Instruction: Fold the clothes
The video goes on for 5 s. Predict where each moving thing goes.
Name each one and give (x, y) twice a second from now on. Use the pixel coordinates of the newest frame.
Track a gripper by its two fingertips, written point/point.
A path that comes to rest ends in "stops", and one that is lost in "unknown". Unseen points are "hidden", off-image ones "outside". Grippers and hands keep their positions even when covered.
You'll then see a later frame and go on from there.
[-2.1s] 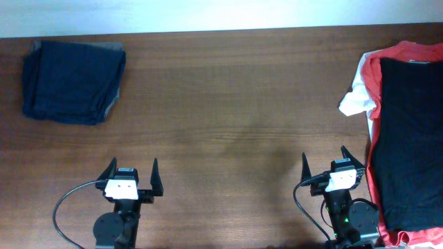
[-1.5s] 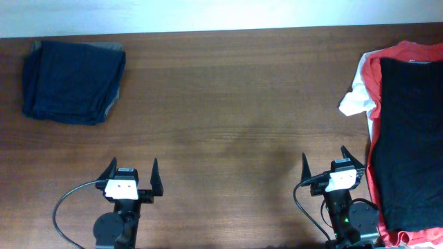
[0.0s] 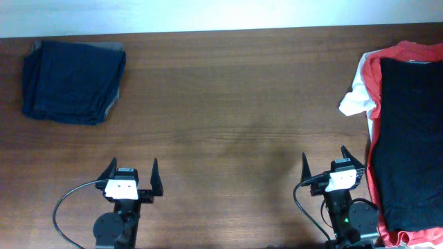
black shorts: (414, 145) (414, 145) (414, 145) (414, 146) (410, 148) (350, 141) (290, 134) (252, 132) (245, 135) (244, 134) (245, 129)
robot's left gripper: (116, 159)/(154, 159) (116, 159)/(154, 160) (117, 159)/(154, 160) (117, 159)/(154, 160) (117, 159)/(154, 160) (117, 159)/(154, 160) (117, 159)/(154, 160) (117, 159)/(154, 160) (117, 159)/(155, 160) (127, 155)/(164, 161) (129, 78)/(165, 86)
robot's right gripper: (305, 154)/(342, 147) (334, 125)/(381, 119) (392, 45)/(437, 49) (382, 75)/(405, 79) (391, 80)/(392, 80) (330, 52)/(331, 52) (191, 104)/(192, 104) (169, 127)/(179, 123) (307, 102)/(321, 108) (311, 137)/(311, 137) (312, 123)/(313, 123)

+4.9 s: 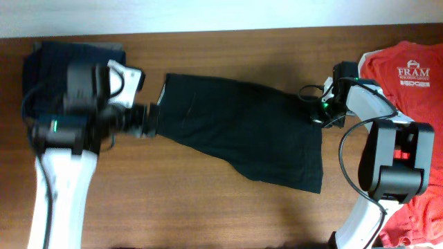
black shorts: (245, 129) (245, 129) (245, 129) (245, 129) (245, 129) (244, 129) (242, 128) (231, 125) (228, 124) (228, 124) (227, 119)
robot's left gripper: (120, 107)/(159, 115) (169, 73)/(186, 78) (173, 78)/(184, 80) (176, 74)/(176, 74) (176, 75)/(176, 75) (176, 75)/(176, 75) (168, 84)/(168, 84) (156, 71)/(156, 71) (155, 71)/(155, 71) (155, 71)/(155, 71) (160, 127)/(160, 127)
robot's right gripper: (312, 122)/(313, 123) (318, 123)/(326, 125) (318, 123)/(326, 125) (325, 103)/(336, 106) (311, 109)/(326, 112) (315, 107)/(315, 107) (316, 102)/(327, 105) (294, 92)/(310, 90) (267, 100)/(271, 97) (277, 93)/(277, 93) (275, 139)/(275, 139)

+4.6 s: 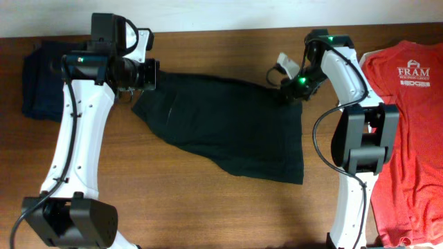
black shorts: (228, 124) (227, 118) (228, 107) (237, 89) (236, 109) (235, 129) (234, 136) stops
robot's left gripper: (155, 76)/(155, 76) (160, 146)/(160, 146) (175, 119)/(175, 119) (169, 107)/(169, 107) (158, 134)/(158, 134) (151, 161)/(152, 161) (160, 108)/(160, 108) (166, 134)/(173, 133) (159, 128)/(164, 127) (163, 129)/(166, 128) (163, 130)/(166, 129)
robot's right gripper: (278, 104)/(278, 103) (271, 150)/(271, 150) (266, 136)/(266, 136) (293, 106)/(293, 106) (290, 167)/(290, 167) (292, 207)/(292, 207) (282, 140)/(315, 144) (289, 141)/(324, 143) (336, 159)/(356, 172) (328, 166)/(328, 166) (330, 107)/(330, 107)

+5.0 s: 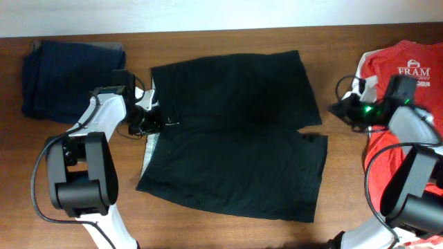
black shorts: (234, 137) (238, 136) (242, 135) (246, 133) (245, 134) (243, 134) (234, 131) (234, 131) (234, 131) (242, 132) (242, 133)
robot's left gripper: (163, 130)/(166, 129) (163, 130)/(166, 130) (166, 125)/(167, 124) (176, 143)/(176, 143) (164, 144)/(169, 142) (188, 118)/(188, 118) (177, 94)/(177, 94) (155, 112)/(155, 112) (155, 111)/(155, 111) (156, 118)/(156, 118) (152, 116)/(152, 116)
robot's right gripper: (330, 107)/(330, 107) (307, 148)/(307, 148) (317, 97)/(334, 103) (326, 141)/(326, 141) (321, 140)/(328, 142) (319, 155)/(319, 155) (322, 138)/(322, 138) (310, 108)/(310, 108) (312, 94)/(313, 94) (309, 107)/(311, 107) (326, 165)/(332, 166)

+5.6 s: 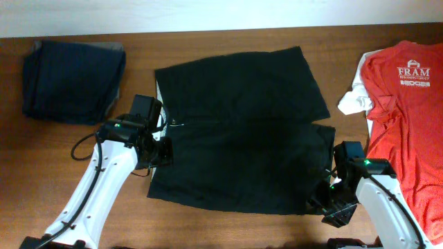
black shorts: (242, 133) (242, 133) (242, 133) (242, 133) (242, 133) (242, 133) (242, 133) (242, 133) (242, 133) (240, 124) (239, 115)
robot's left gripper: (152, 160)/(169, 158) (152, 160)/(169, 158) (151, 161)/(169, 159) (141, 164)/(161, 160) (141, 201)/(161, 189) (147, 204)/(165, 194) (150, 210)/(162, 197) (151, 203)/(157, 195) (154, 202)/(163, 191) (155, 185)/(155, 185) (150, 158)/(150, 158)
robot's right gripper: (307, 208)/(322, 220) (318, 196)/(332, 211) (312, 204)/(324, 217) (318, 211)/(318, 211) (318, 210)/(318, 210) (318, 208)/(318, 208) (318, 208)/(318, 208) (318, 207)/(318, 207) (318, 206)/(318, 206) (331, 180)/(331, 180) (351, 123)/(351, 124)

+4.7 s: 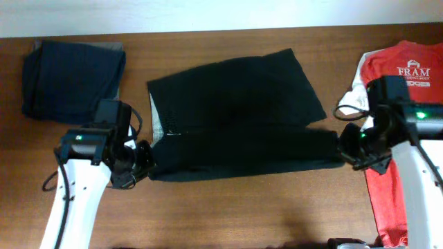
black shorts: (239, 118) (239, 113) (235, 111) (233, 110) (237, 126) (237, 132) stops
robot's left gripper: (150, 172)/(150, 172) (145, 122)/(145, 122) (146, 108)/(146, 108) (140, 69)/(151, 67) (177, 123)/(177, 123) (172, 112)/(172, 112) (164, 99)/(164, 99) (150, 115)/(150, 115) (130, 136)/(155, 130) (141, 146)/(168, 138) (160, 142)/(168, 140)
robot's right gripper: (345, 157)/(345, 157) (336, 93)/(336, 93) (295, 64)/(295, 64) (288, 59)/(308, 61) (300, 145)/(300, 145) (303, 117)/(303, 117) (276, 93)/(285, 93) (288, 93)/(290, 93) (244, 130)/(244, 130) (227, 152)/(228, 152) (228, 153)/(228, 153)

